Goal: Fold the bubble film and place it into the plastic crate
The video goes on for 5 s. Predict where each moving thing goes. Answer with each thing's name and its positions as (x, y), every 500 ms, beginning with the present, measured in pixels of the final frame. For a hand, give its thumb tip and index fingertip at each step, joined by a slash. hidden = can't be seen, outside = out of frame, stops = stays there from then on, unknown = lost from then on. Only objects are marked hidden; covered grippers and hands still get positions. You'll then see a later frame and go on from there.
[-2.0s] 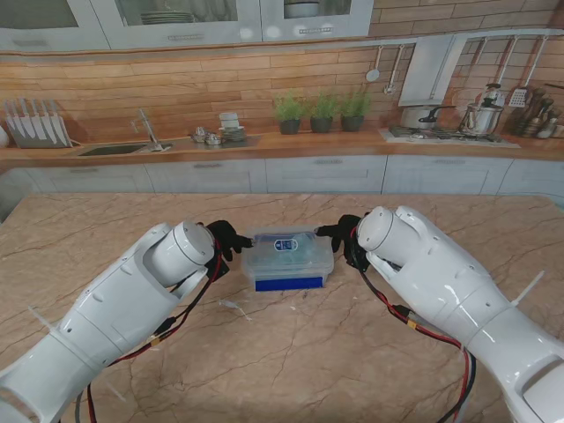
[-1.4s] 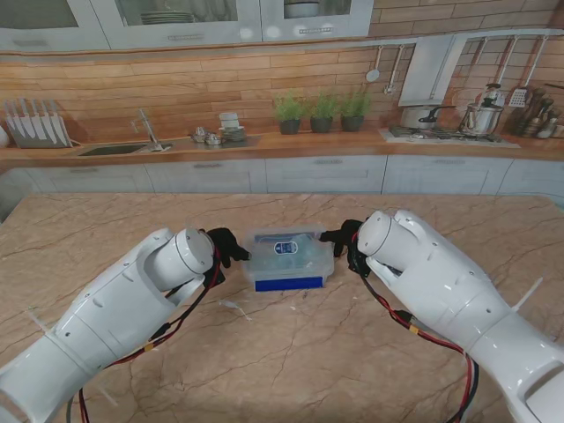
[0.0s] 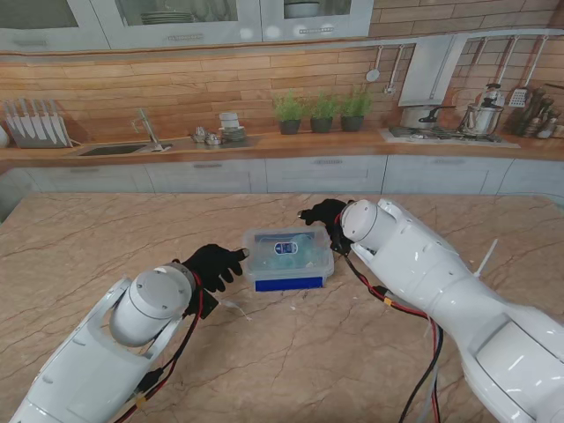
clear plastic box with blue latches: (287, 258) (277, 276) (275, 285) (277, 284) (279, 283) (285, 283) (292, 284) (298, 285) (299, 287) (297, 288) (294, 282)
left hand: (248, 252)/(241, 272) (263, 279)/(256, 298) (257, 290)/(242, 304) (260, 288)/(242, 292) (264, 286)/(241, 280) (270, 288)/(249, 283) (277, 289)/(257, 285) (283, 290)/(264, 288) (284, 291)/(264, 289) (284, 289)/(263, 288) (277, 278)/(258, 280)
right hand: (299, 215)/(308, 223) (293, 241)/(307, 249) (300, 269)/(316, 273) (303, 262)/(319, 273) (308, 255)/(321, 272) (305, 254)/(322, 269) (303, 253)/(323, 265) (302, 253)/(325, 261) (302, 259)/(324, 259) (300, 264)/(320, 257) (300, 257)/(321, 256)

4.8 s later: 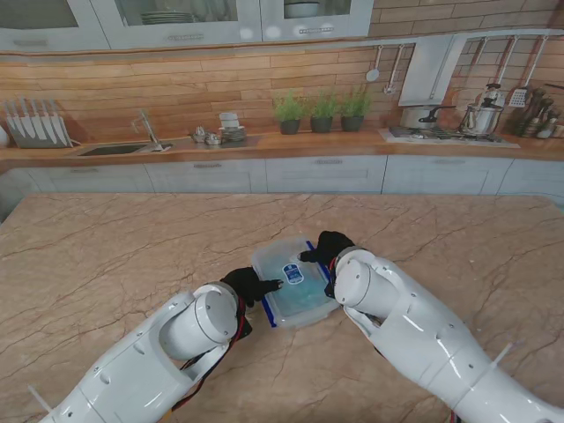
left hand: (282, 283)/(261, 284) (271, 274)/(253, 278) (269, 277)/(254, 287) (275, 267)/(260, 281) (275, 262)/(262, 278) (273, 264)/(257, 278) (265, 264)/(249, 277) (275, 275)/(257, 286) (279, 279)/(258, 281) (278, 278)/(256, 278) (277, 275)/(256, 277)
right hand: (298, 256)/(318, 254) (304, 258)/(324, 260) (308, 262)/(329, 264) (309, 261)/(331, 265) (307, 261)/(330, 265) (308, 262)/(329, 267) (308, 263)/(328, 270) (308, 263)/(331, 269) (303, 266)/(328, 267) (298, 264)/(324, 265) (299, 262)/(323, 265)

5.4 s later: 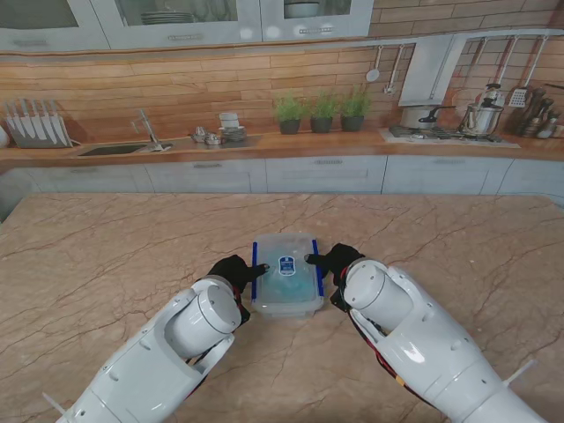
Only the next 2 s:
left hand: (269, 267)/(249, 271) (241, 253)/(221, 256) (243, 273)/(228, 246) (240, 288)/(233, 241) (232, 300)/(232, 247)
right hand: (305, 258)/(323, 271) (329, 242)/(343, 249) (320, 269)/(322, 245) (318, 293)/(311, 248) (323, 302)/(314, 249)

